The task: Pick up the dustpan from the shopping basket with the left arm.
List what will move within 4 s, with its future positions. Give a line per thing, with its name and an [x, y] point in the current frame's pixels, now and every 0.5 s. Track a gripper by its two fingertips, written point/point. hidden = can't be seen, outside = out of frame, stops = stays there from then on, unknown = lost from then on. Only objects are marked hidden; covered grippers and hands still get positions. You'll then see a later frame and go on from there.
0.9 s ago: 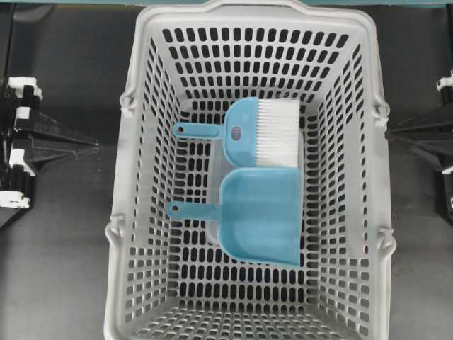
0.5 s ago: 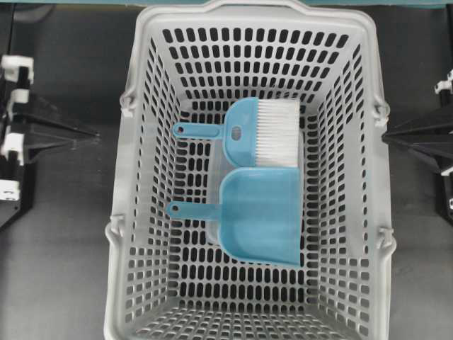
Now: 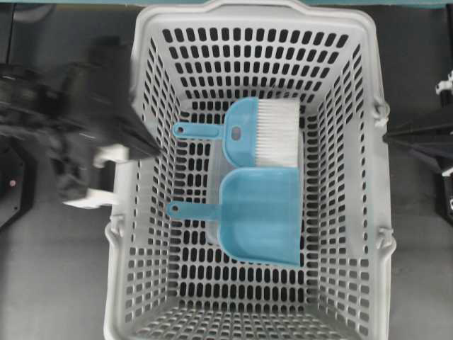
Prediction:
blue dustpan: [249, 215] [249, 215] [249, 215] [249, 215] [256, 212] [264, 191] [265, 175] [262, 169] [259, 164]
robot's left gripper: [172, 147]/[172, 153] [212, 159]/[209, 197] [225, 176]/[221, 229] [220, 186]/[215, 235] [212, 202]/[210, 220] [228, 186]/[226, 208] [209, 154]/[207, 178] stops

